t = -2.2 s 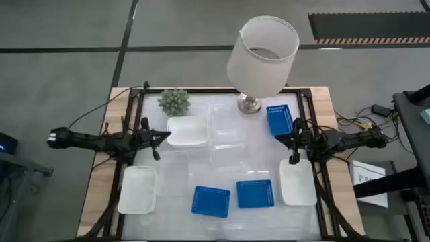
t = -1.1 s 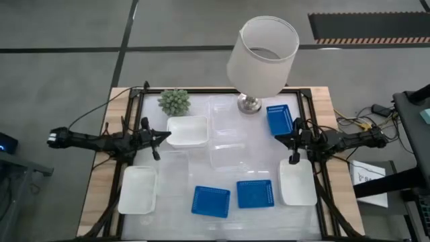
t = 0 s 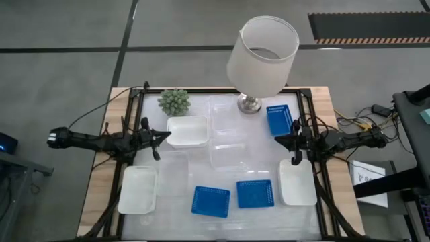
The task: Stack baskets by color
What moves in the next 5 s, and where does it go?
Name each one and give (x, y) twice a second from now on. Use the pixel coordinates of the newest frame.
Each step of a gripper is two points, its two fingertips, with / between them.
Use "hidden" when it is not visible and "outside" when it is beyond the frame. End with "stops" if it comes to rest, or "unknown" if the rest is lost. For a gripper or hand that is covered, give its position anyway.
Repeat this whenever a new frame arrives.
blue perforated basket: (255, 194) (255, 194) (255, 194) (255, 194) (255, 194) (255, 194) (255, 194) (255, 194) (255, 194) (255, 193) (256, 177)
robot's left gripper: (171, 134)/(171, 134) (170, 130)/(170, 130) (166, 125)/(166, 125) (165, 124)/(165, 124) (164, 123)/(164, 123) (162, 120)/(162, 120) stops
robot's right gripper: (273, 140)/(273, 140) (273, 139)/(273, 139) (272, 144)/(272, 144) (265, 145)/(265, 145) (250, 156)/(250, 156) (245, 176)/(245, 176) (250, 183)/(250, 183) (252, 188)/(252, 179) (255, 184)/(254, 176) (254, 183)/(254, 176) (254, 180)/(254, 179)

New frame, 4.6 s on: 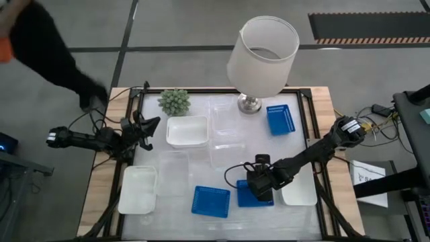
blue perforated basket: (255, 193) (257, 173) (258, 153) (270, 126) (279, 109) (282, 115) (281, 118) stops
table lamp with white shade: (261, 61) (261, 61) (261, 61) (261, 60) (257, 52) (257, 58) (260, 60) stops
robot's left gripper: (162, 120)/(162, 120) (162, 120)/(162, 120) (162, 120)/(162, 120) (147, 110)/(147, 110) (149, 111)/(149, 111) (150, 112)/(150, 112) (150, 112)/(150, 112) (151, 112)/(151, 112) (152, 113)/(152, 113) (156, 115)/(156, 115) (171, 130)/(171, 130)
robot's right gripper: (254, 183)/(254, 176) (254, 180)/(254, 180) (254, 173)/(254, 173) (276, 122)/(277, 122) (290, 104)/(290, 104) (292, 111)/(292, 111) (290, 112)/(292, 111) (291, 113)/(294, 111) (291, 115)/(292, 115) (287, 116)/(292, 113) (273, 122)/(278, 118)

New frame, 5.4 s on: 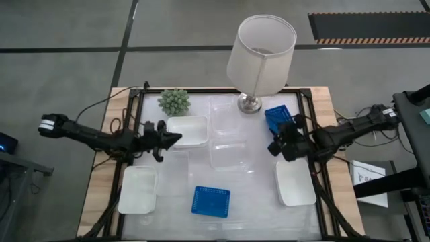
clear plastic basket: (173, 173) (173, 173) (173, 173) (173, 173) (173, 173) (174, 171) (179, 168) (181, 166) (182, 165) (184, 164) (186, 162)
robot's left gripper: (181, 136)/(181, 136) (195, 164)/(195, 164) (187, 191)/(187, 191) (181, 191)/(181, 197) (179, 192)/(178, 197) (176, 198)/(176, 198) (173, 194)/(173, 194) (173, 193)/(173, 193) (173, 192)/(173, 193) (175, 192)/(175, 192) (176, 191)/(176, 191)
robot's right gripper: (269, 129)/(273, 124) (269, 140)/(273, 134) (270, 144)/(273, 138) (269, 149)/(272, 142) (268, 156)/(270, 149) (264, 160)/(266, 153) (245, 177)/(243, 167) (216, 175)/(212, 165) (199, 176)/(193, 167) (195, 179)/(189, 171) (193, 180)/(191, 178)

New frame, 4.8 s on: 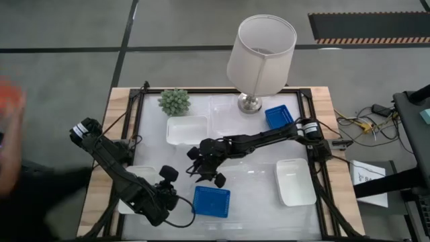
clear plastic basket: (186, 163) (186, 161) (188, 158) (200, 147) (217, 137) (231, 144) (231, 149) (230, 150) stops
robot's left gripper: (176, 192)/(176, 192) (177, 190)/(177, 190) (181, 184)/(180, 189) (175, 168)/(174, 176) (168, 139)/(172, 146) (168, 138)/(172, 145) (168, 138)/(172, 145) (168, 139)/(172, 146) (169, 140)/(173, 147) (169, 140)/(173, 147) (176, 150)/(179, 157)
robot's right gripper: (194, 181)/(190, 176) (193, 179)/(193, 179) (192, 178)/(192, 178) (193, 164)/(193, 164) (216, 150)/(216, 150) (225, 159)/(225, 159) (225, 160)/(225, 160) (224, 162)/(224, 159) (226, 163)/(226, 162) (227, 165)/(227, 160) (234, 168)/(234, 161)

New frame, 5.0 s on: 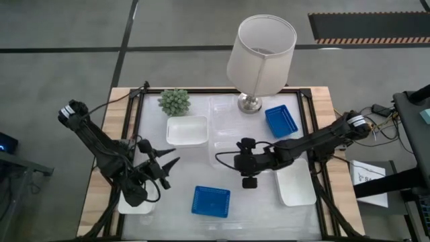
white plastic basket: (138, 190) (138, 190) (138, 190) (138, 190) (138, 190) (138, 190) (138, 190) (138, 189) (140, 189) (142, 188) (167, 176)
robot's left gripper: (176, 150)/(179, 157) (188, 157)/(189, 162) (194, 146)/(195, 153) (192, 143)/(193, 150) (193, 142)/(193, 149) (181, 153)/(185, 158) (157, 180)/(163, 182) (152, 189)/(158, 191) (156, 190)/(157, 190) (156, 193)/(156, 193) (157, 182)/(157, 182)
robot's right gripper: (234, 168)/(234, 161) (238, 170)/(237, 163) (240, 170)/(240, 163) (240, 170)/(240, 163) (240, 170)/(240, 163) (241, 170)/(241, 163) (244, 171)/(244, 164) (248, 173)/(247, 167) stops

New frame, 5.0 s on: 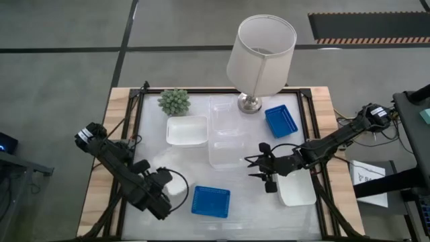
white plastic basket: (167, 176) (189, 165) (189, 165) (189, 165) (185, 166) (181, 167) (180, 167) (179, 168) (174, 169) stops
robot's left gripper: (157, 182)/(157, 182) (173, 177)/(173, 177) (176, 168)/(176, 170) (171, 155)/(167, 160) (175, 163)/(172, 168) (177, 158)/(177, 164) (166, 157)/(170, 160) (168, 161)/(169, 162) (166, 159)/(166, 159) (181, 174)/(181, 175) (184, 173)/(186, 180)
robot's right gripper: (248, 175)/(247, 168) (248, 175)/(247, 168) (247, 175)/(246, 168) (243, 173)/(242, 166) (240, 168)/(240, 161) (240, 167)/(240, 160) (243, 168)/(243, 161) (244, 168)/(243, 161) (242, 166)/(242, 159) (239, 162)/(239, 154) (240, 164)/(240, 152)

